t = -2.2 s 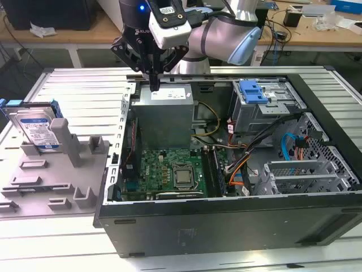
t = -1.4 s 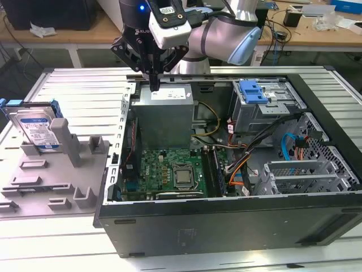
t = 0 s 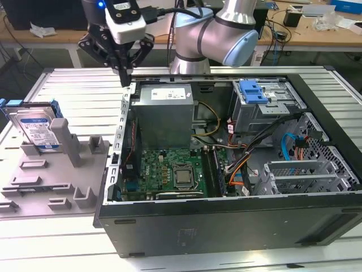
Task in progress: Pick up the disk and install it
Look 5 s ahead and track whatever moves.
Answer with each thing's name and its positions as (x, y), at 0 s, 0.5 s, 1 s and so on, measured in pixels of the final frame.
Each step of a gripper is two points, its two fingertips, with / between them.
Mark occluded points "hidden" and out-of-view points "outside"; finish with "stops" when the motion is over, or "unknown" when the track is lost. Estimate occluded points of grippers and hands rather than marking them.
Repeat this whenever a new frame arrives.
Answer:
gripper: (128, 86)/(128, 86) (121, 85)/(120, 85) (113, 84)/(113, 84) (101, 82)/(101, 82) (90, 80)/(90, 80) (76, 79)/(76, 79) (65, 80)/(65, 80) (52, 80)/(52, 80) (38, 80)/(38, 80) (29, 80)/(29, 80) (26, 80)/(26, 80)

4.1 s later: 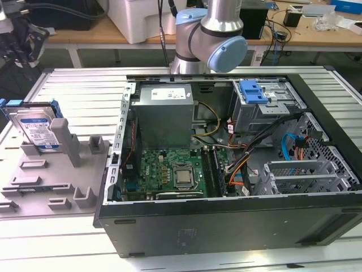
gripper: (35, 80)/(35, 80) (28, 80)/(27, 80) (26, 80)/(26, 80) (26, 80)/(25, 80) (26, 80)/(25, 80) (26, 80)/(25, 80) (26, 80)/(25, 80) (26, 80)/(25, 80) (26, 80)/(25, 80) (20, 80)/(20, 80) (18, 80)/(18, 80)

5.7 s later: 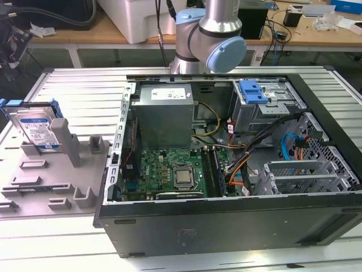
gripper: (14, 81)/(14, 81) (12, 82)/(11, 82) (16, 82)/(5, 82) (18, 82)/(2, 82) (19, 81)/(0, 82) (19, 82)/outside (19, 82)/outside (19, 82)/outside stops

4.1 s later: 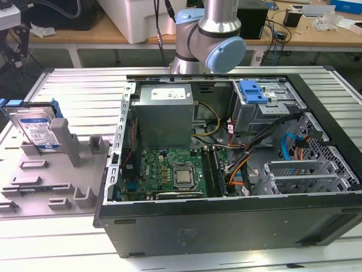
gripper: (18, 82)/outside (18, 82)/outside (18, 82)/outside (17, 82)/outside (16, 83)/outside (16, 83)/outside (16, 84)/(0, 91) (16, 84)/(1, 92) (15, 84)/(1, 92) (15, 84)/(3, 93) (15, 84)/(4, 93)

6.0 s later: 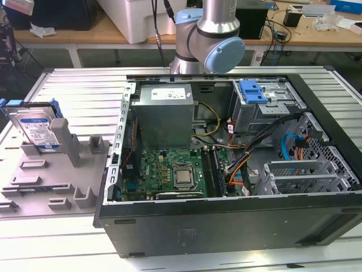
gripper: (13, 84)/(4, 93) (13, 84)/(6, 93) (11, 85)/(4, 94) (11, 86)/(3, 95) (11, 87)/(3, 96) (12, 87)/(3, 96) (12, 87)/(3, 97) (13, 88)/(3, 97) (13, 89)/(4, 99) stops

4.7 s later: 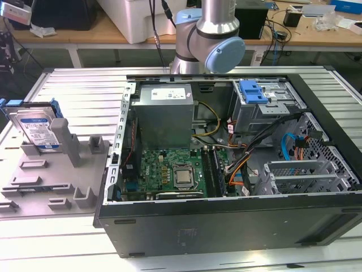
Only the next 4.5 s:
gripper: (13, 91)/(3, 100) (12, 91)/(3, 101) (12, 91)/(3, 101) (12, 92)/(3, 101) (13, 92)/(4, 102) (13, 93)/(4, 102) (13, 94)/(5, 103) (14, 95)/(6, 105) (15, 97)/(7, 106) (16, 98)/(8, 108)

